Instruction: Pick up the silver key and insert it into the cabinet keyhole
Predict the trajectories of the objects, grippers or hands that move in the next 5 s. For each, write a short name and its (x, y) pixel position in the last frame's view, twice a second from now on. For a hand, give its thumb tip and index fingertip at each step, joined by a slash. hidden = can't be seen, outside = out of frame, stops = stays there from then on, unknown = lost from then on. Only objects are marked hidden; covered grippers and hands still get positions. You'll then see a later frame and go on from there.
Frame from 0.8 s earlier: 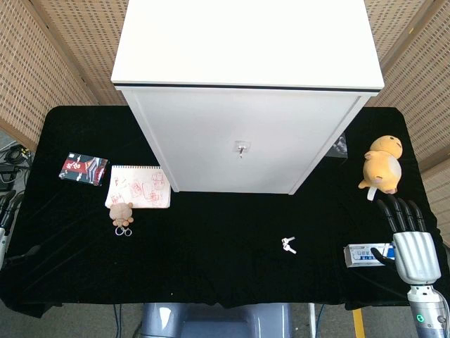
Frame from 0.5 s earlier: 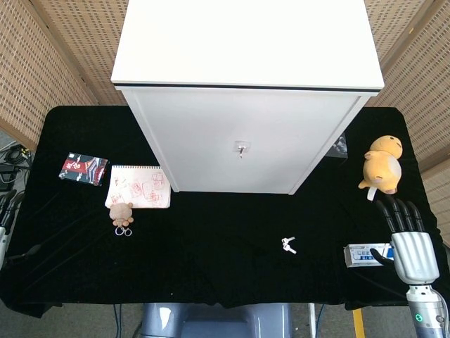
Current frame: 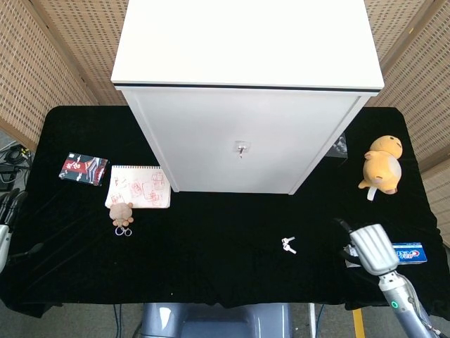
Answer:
right robot hand: (340, 252)/(336, 220) (290, 249)/(281, 237) (290, 249)/(282, 239) (290, 250)/(283, 241) (289, 248)/(283, 242) (287, 247)/(283, 242) (282, 244)/(277, 240) (271, 236)/(265, 232) (252, 217)/(245, 214) (238, 193)/(231, 190) (237, 174)/(230, 172)

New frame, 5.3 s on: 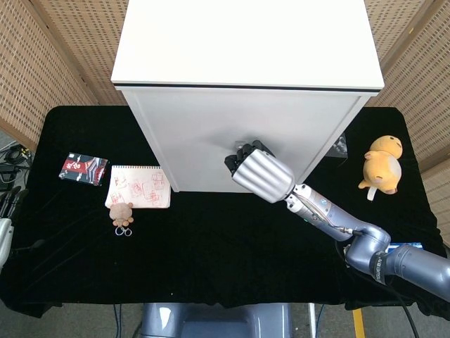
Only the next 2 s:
right robot hand: (240, 166)/(233, 164) (241, 164)/(236, 162) (243, 164)/(238, 162) (244, 163)/(239, 160) (254, 170)/(246, 163)

